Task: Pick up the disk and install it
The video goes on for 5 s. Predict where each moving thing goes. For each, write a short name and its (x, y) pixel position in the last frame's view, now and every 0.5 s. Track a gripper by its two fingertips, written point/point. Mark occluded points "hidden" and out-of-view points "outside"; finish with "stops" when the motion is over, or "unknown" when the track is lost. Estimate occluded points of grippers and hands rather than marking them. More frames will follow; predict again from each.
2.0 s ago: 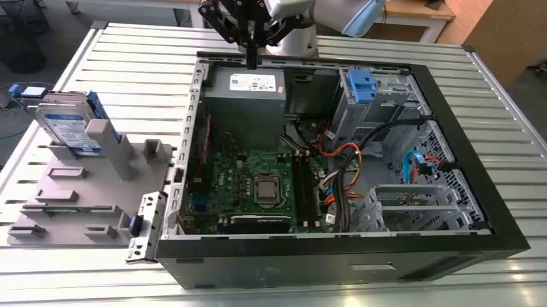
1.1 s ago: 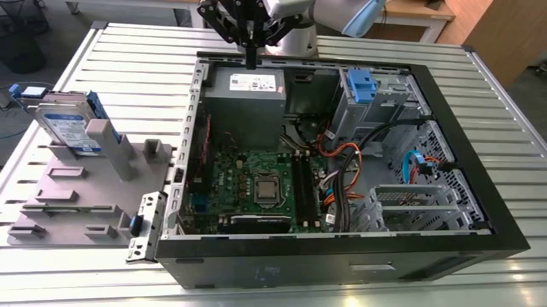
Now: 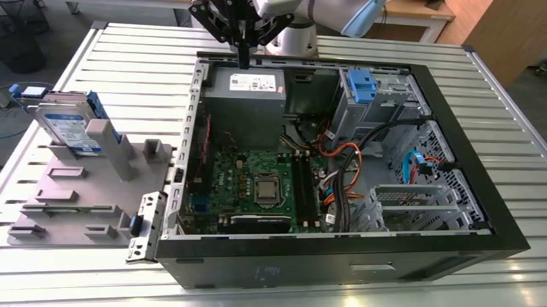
black robot gripper: (241, 68)/(246, 68) (236, 68)/(241, 68) (232, 68)/(237, 68) (228, 68)/(233, 68) (225, 68)/(230, 68) (225, 68)/(230, 68) (224, 68)/(229, 68) (221, 68)/(227, 68) (219, 67)/(224, 67) (213, 67)/(218, 67) (206, 67)/(211, 67)

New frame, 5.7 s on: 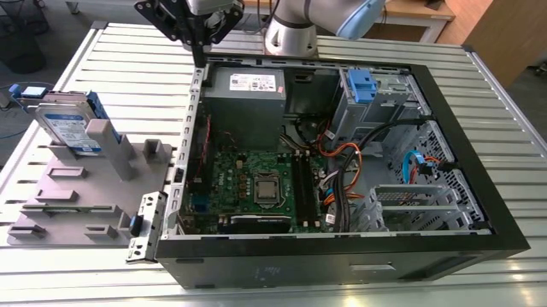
black robot gripper: (197, 67)/(203, 67) (192, 67)/(197, 67) (188, 67)/(193, 67) (185, 67)/(190, 67) (184, 67)/(189, 67) (181, 67)/(187, 67) (179, 67)/(184, 67) (175, 68)/(181, 68) (169, 68)/(175, 68) (164, 69)/(169, 69) (158, 70)/(163, 70)

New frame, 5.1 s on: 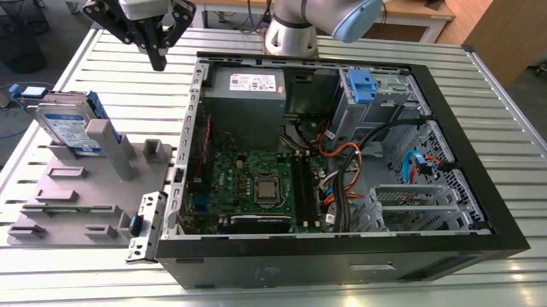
black robot gripper: (156, 70)/(162, 70) (156, 70)/(161, 70) (155, 71)/(160, 71) (154, 72)/(159, 72) (149, 74)/(154, 74) (143, 75)/(149, 75) (135, 75)/(141, 75) (127, 76)/(132, 76) (118, 76)/(124, 76) (112, 77)/(117, 76) (105, 77)/(111, 77)

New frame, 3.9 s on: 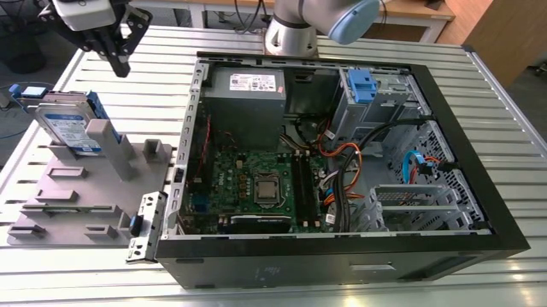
black robot gripper: (120, 76)/(126, 76) (113, 76)/(119, 76) (106, 77)/(112, 77) (100, 78)/(105, 77) (93, 78)/(98, 77) (89, 78)/(94, 78) (87, 78)/(92, 78) (86, 78)/(91, 78) (85, 79)/(90, 78) (81, 79)/(86, 78) (75, 80)/(80, 78)

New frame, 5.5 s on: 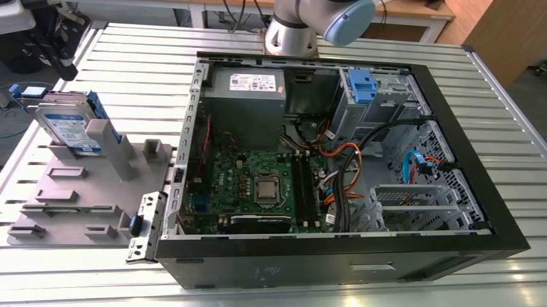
black robot gripper: (67, 80)/(73, 78) (63, 81)/(68, 80) (58, 83)/(63, 81) (53, 85)/(58, 84) (52, 88)/(57, 86) (51, 90)/(56, 89) (50, 93)/(55, 91) (49, 94)/(54, 93) stops

